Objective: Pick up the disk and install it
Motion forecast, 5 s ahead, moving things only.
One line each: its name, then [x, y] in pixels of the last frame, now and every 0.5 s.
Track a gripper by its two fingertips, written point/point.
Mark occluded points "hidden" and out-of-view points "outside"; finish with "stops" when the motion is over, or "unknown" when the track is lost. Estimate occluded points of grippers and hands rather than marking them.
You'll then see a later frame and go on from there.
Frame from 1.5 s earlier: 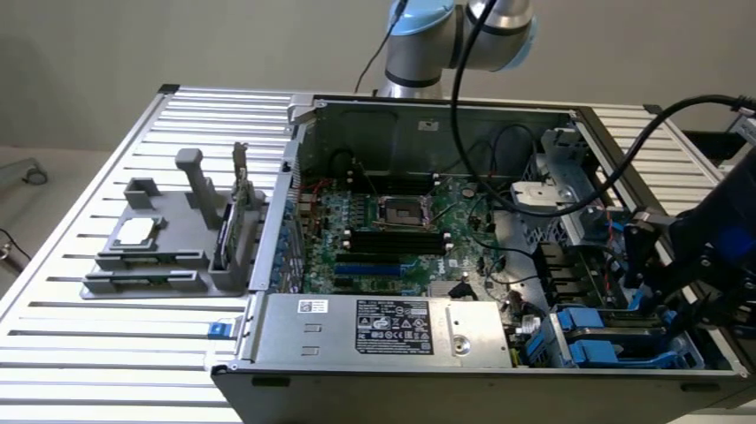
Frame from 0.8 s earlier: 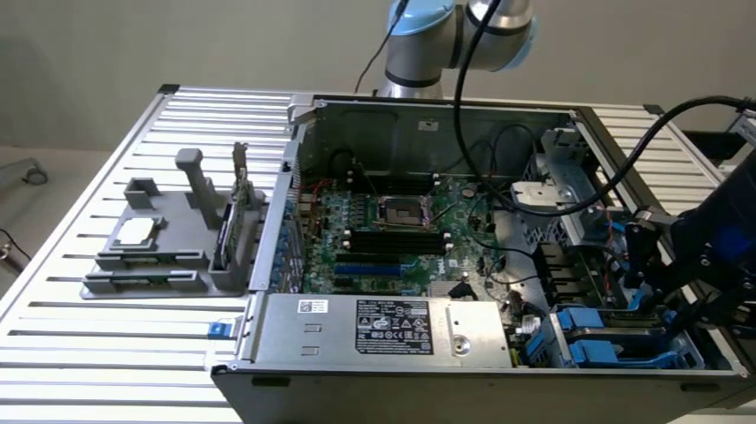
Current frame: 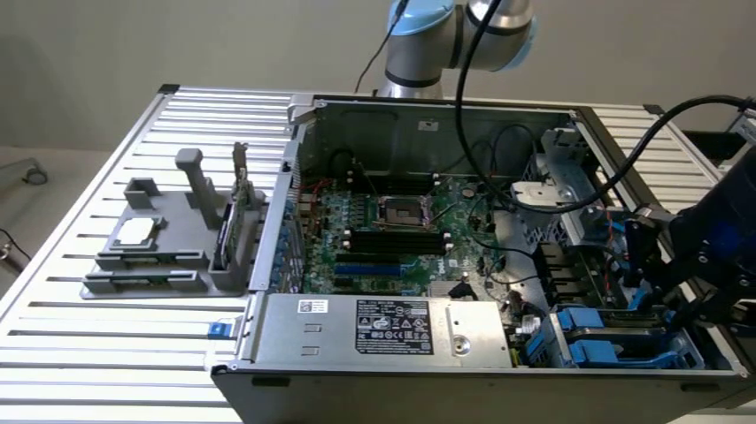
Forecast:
gripper: [667, 325]/[642, 309] [666, 323]/[641, 306] [665, 321]/[641, 304] [665, 319]/[641, 302] [665, 317]/[642, 300] [663, 313]/[640, 296] [664, 311]/[642, 294] [661, 311]/[639, 294] stops

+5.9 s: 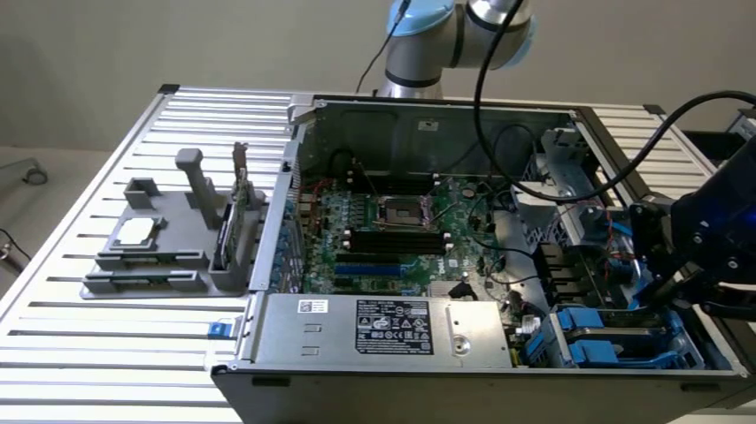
gripper: [647, 306]/[641, 301] [647, 306]/[641, 301] [647, 306]/[641, 301] [642, 305]/[636, 300] [640, 305]/[634, 300] [636, 305]/[631, 300] [631, 305]/[625, 299] [626, 305]/[621, 299] [625, 304]/[620, 298] [630, 301]/[625, 295] [634, 301]/[629, 295]

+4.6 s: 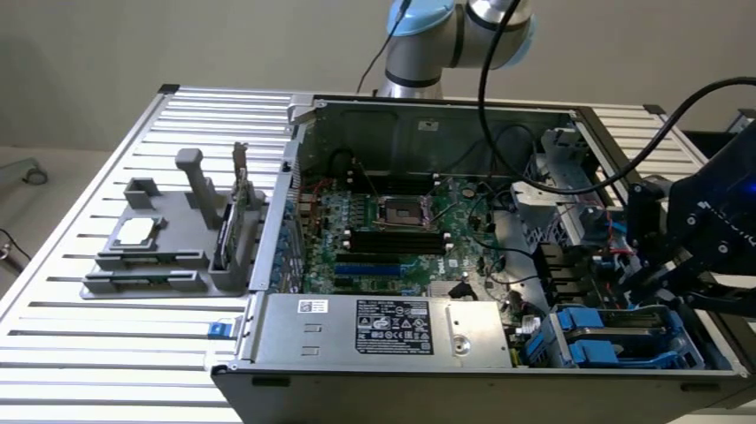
gripper: [631, 300]/[626, 294] [635, 301]/[630, 295] [636, 302]/[631, 296] [637, 304]/[632, 297] [637, 305]/[633, 298] [638, 307]/[634, 300] [639, 309]/[635, 302] [638, 311]/[634, 305] [635, 314]/[632, 307] [633, 316]/[630, 310] [629, 314]/[626, 308]

